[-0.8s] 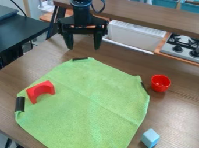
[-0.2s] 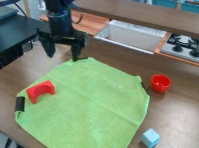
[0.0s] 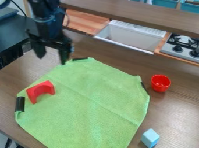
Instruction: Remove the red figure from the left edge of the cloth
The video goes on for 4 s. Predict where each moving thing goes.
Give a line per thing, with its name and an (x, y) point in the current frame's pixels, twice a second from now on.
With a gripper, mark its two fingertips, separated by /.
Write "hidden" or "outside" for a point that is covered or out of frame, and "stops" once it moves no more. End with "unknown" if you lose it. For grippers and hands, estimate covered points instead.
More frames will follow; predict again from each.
red arch block: (40, 91) (40, 91) (40, 91) (40, 90) (40, 85) (42, 72) (43, 59) (45, 59) (48, 59)
black robot gripper: (40, 58)/(63, 65) (33, 66)/(49, 76) (30, 77)/(43, 88) (31, 84)/(39, 91) (33, 82)/(37, 87) (35, 70)/(40, 73) (38, 57)/(42, 60) (39, 58)/(46, 60) (40, 58)/(49, 61)

